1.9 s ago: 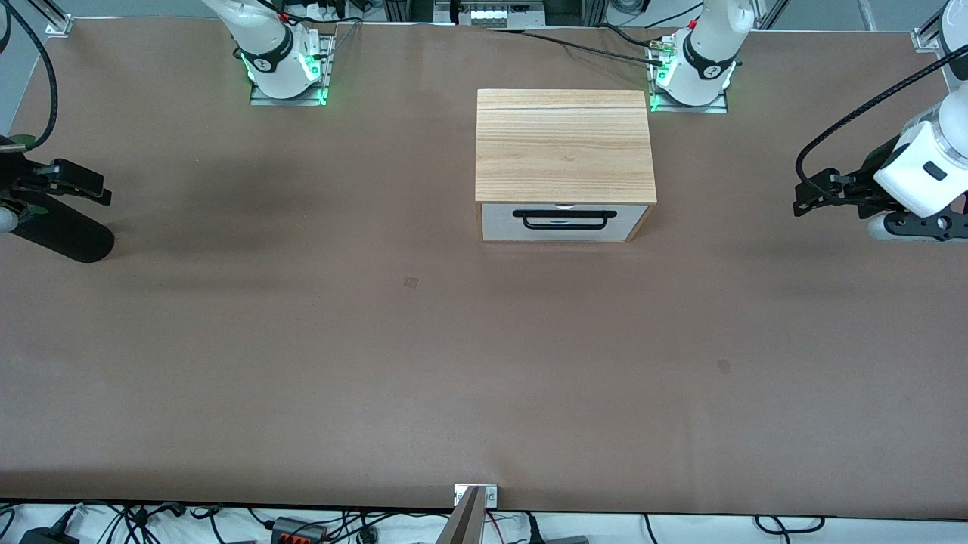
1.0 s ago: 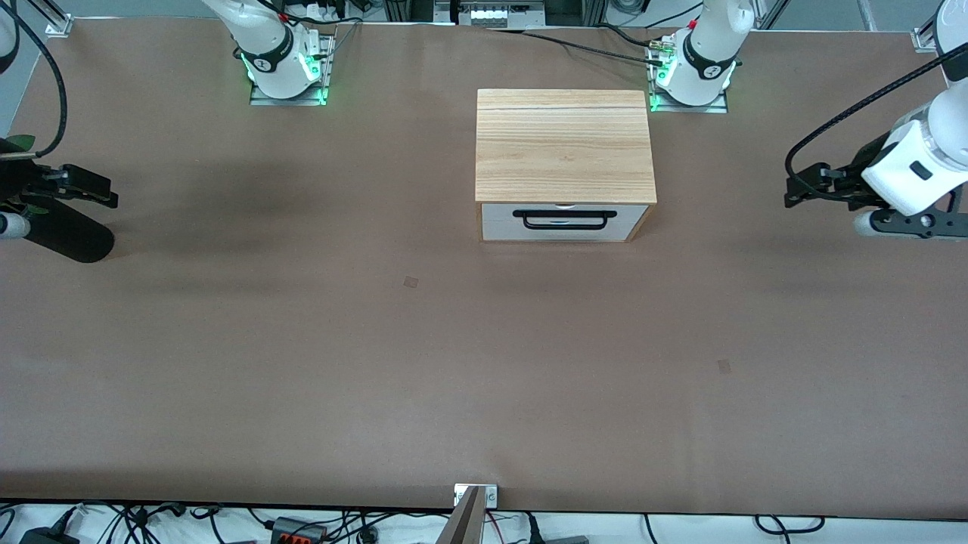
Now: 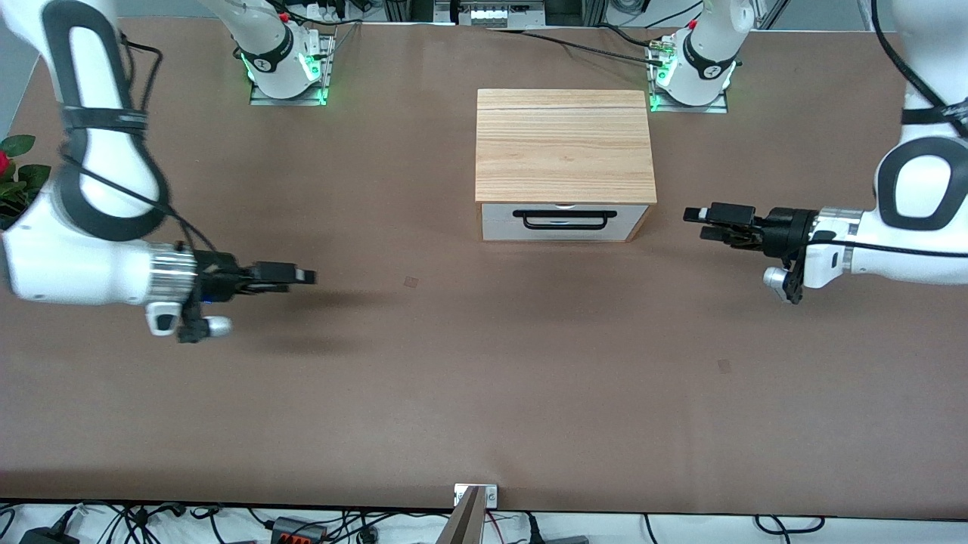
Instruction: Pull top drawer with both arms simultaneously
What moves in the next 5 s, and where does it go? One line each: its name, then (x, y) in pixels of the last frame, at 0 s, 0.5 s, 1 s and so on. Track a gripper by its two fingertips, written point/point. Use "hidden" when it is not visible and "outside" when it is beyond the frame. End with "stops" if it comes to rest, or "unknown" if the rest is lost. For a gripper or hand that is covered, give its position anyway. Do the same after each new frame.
robot's left gripper: (684, 214)/(700, 231) (653, 226)/(652, 241) (631, 221)/(626, 233) (613, 216)/(609, 232) (601, 214)/(598, 226) stops
robot's right gripper: (288, 288)/(315, 278) (386, 284)/(405, 271) (437, 264)/(446, 240) (468, 244)/(471, 218) (500, 247)/(506, 221) (518, 259)/(524, 233) (534, 244)/(539, 220) (537, 241)/(541, 225) (538, 226)/(540, 213) (536, 225)/(537, 220) (536, 224)/(537, 220)

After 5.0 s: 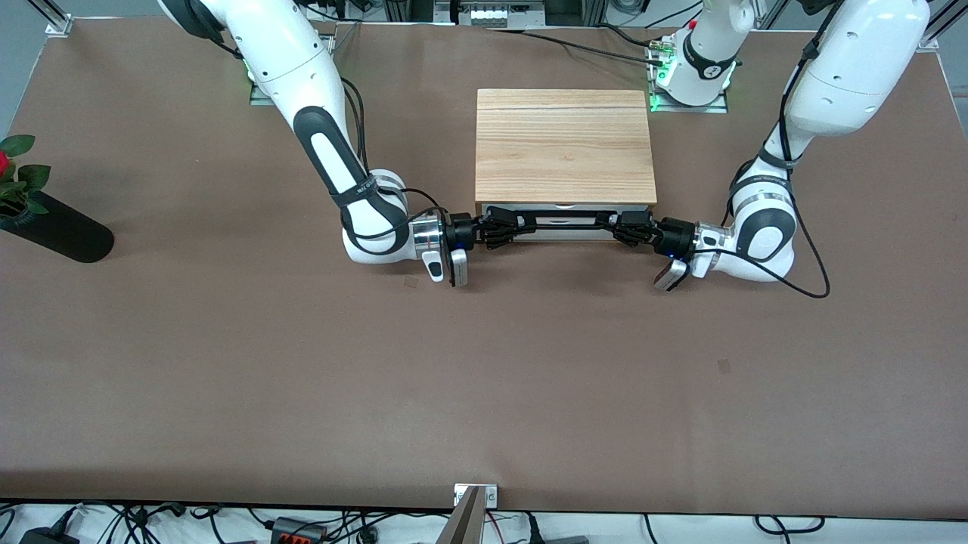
white-fronted wooden drawer with black handle: (563, 169) (563, 173) (562, 185) (561, 195) (560, 204) (560, 213) stops
robot's left gripper: (595, 218)/(594, 222) (594, 224)/(593, 227) (592, 237)/(590, 240) (593, 257)/(591, 260) (594, 268)/(593, 270) (616, 274)/(609, 284) (627, 286)/(622, 295) (661, 298)/(673, 308) (725, 296)/(762, 309) (790, 253)/(848, 262) (801, 229)/(861, 234)
robot's right gripper: (536, 224)/(537, 220) (534, 228)/(536, 224) (531, 240)/(533, 236) (532, 260)/(534, 256) (534, 271)/(536, 267) (528, 281)/(532, 271) (503, 302)/(513, 290) (441, 332)/(457, 334) (326, 362)/(353, 375) (187, 346)/(220, 366) (94, 312)/(135, 337)

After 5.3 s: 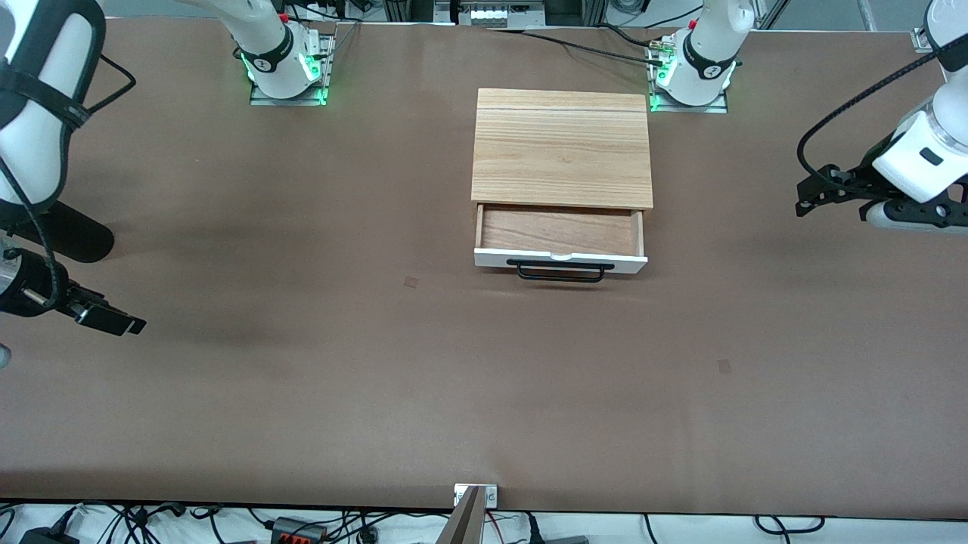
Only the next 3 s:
robot's right gripper: (97, 305)/(138, 328) (86, 280)/(144, 292) (75, 240)/(133, 250) (75, 234)/(128, 245) (71, 225)/(125, 235) (93, 201)/(149, 210) (91, 202)/(146, 211)

